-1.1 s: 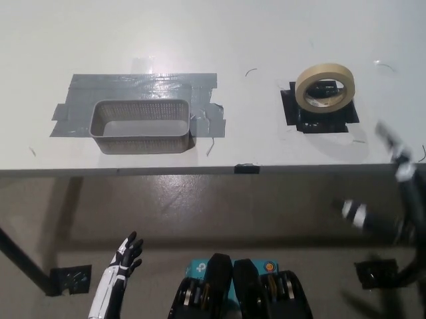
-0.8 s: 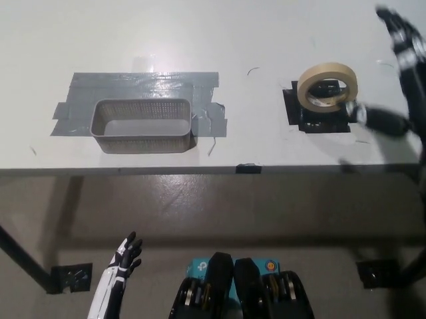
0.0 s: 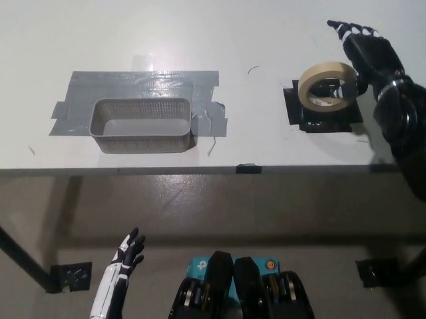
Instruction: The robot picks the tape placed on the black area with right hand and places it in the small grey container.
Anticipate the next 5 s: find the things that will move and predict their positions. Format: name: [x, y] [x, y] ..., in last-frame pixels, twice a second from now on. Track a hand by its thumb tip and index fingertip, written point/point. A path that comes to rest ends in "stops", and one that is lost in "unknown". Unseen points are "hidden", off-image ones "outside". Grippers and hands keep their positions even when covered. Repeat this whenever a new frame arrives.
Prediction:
beige masking tape roll: [328, 87] [329, 86] [328, 86] [322, 88] [313, 77] [277, 38] [186, 35] [150, 75] [152, 115] [157, 120] [158, 125]
left robot hand: [132, 245]/[137, 228] [134, 244]/[140, 225] [136, 240]/[142, 219] [137, 240]/[144, 219] [136, 240]/[144, 218] [136, 238]/[144, 216] [145, 238]/[151, 214] [154, 237]/[160, 211] [160, 236]/[166, 209] [162, 232]/[167, 204] [162, 231]/[167, 204]
right robot hand: [332, 94]/[328, 23] [335, 84]/[334, 9] [320, 99]/[314, 44] [306, 93]/[297, 67] [297, 82]/[286, 46] [265, 41]/[253, 19] [176, 39]/[163, 16] [141, 79]/[126, 56] [143, 118]/[127, 93] [159, 123]/[139, 83] [201, 128]/[176, 76]

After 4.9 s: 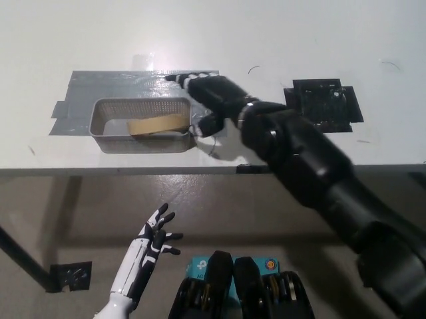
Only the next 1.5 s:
left robot hand: [162, 231]/[167, 203] [162, 233]/[166, 207] [160, 235]/[164, 210] [152, 240]/[156, 219]
right robot hand: [190, 130]/[165, 78] [243, 131]/[216, 74] [283, 194]/[262, 115] [311, 291]/[319, 208]

